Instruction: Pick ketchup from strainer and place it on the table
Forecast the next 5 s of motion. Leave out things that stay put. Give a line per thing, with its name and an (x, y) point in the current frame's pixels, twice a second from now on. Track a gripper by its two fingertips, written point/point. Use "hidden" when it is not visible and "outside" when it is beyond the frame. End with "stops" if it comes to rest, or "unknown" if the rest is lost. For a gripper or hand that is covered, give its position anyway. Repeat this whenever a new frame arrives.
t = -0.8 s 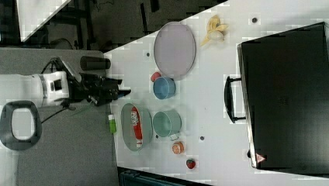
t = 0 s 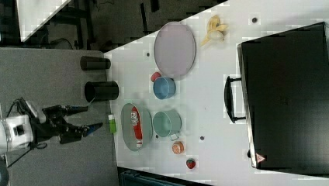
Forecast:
red ketchup bottle: (136, 126) (136, 126) (136, 126) (136, 126) (136, 125) (135, 125) (132, 125) (126, 119) (120, 112) (113, 105) (143, 94)
black robot gripper: (102, 124)/(88, 108) (102, 127)/(90, 119) (107, 128)/(96, 125) (120, 127)/(110, 125) (132, 126)/(123, 125) (139, 126)/(131, 124) (136, 125)/(127, 124) (131, 118)/(121, 117) (126, 111)/(115, 110) (121, 103)/(109, 103) (151, 94)/(139, 95)

